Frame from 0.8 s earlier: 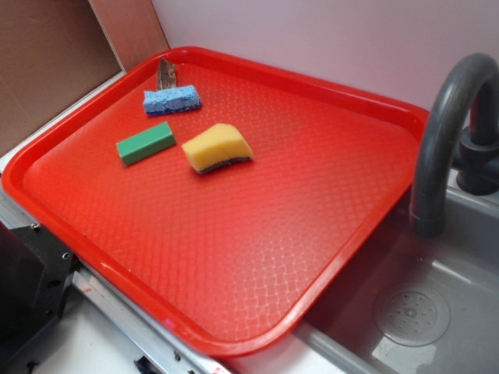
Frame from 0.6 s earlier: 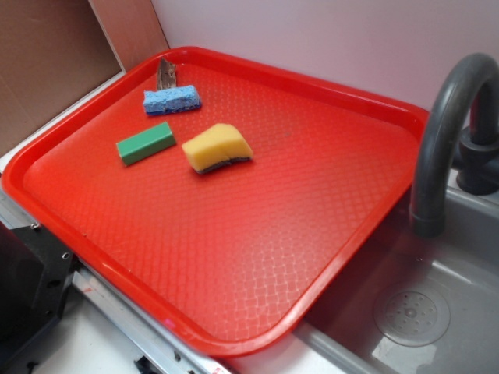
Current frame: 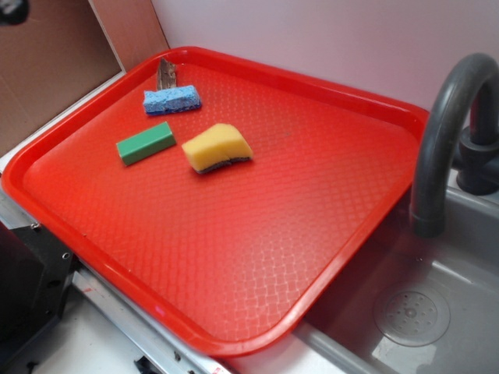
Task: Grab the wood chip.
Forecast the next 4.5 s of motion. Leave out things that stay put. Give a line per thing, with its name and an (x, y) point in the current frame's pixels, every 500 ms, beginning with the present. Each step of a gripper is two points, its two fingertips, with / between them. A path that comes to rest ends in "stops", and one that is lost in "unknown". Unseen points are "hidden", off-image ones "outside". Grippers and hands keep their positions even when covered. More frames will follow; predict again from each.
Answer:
brown wood chip: (167, 76) (167, 76) (167, 76) (167, 76) (167, 76) (167, 76) (170, 76) (173, 75) (149, 50) (120, 20)
blue sponge: (172, 100) (172, 100) (172, 100) (172, 100) (172, 100) (172, 100) (172, 100) (172, 100) (171, 105) (171, 112)
robot's right gripper: outside/(27, 15) (35, 33)/(92, 17) (87, 43)/(136, 24) (127, 69)/(171, 49) (149, 84)/(191, 66) (162, 83)/(203, 67) (172, 87)/(203, 76) (178, 89)/(199, 81) (166, 87)/(186, 79) (136, 35)/(160, 24)

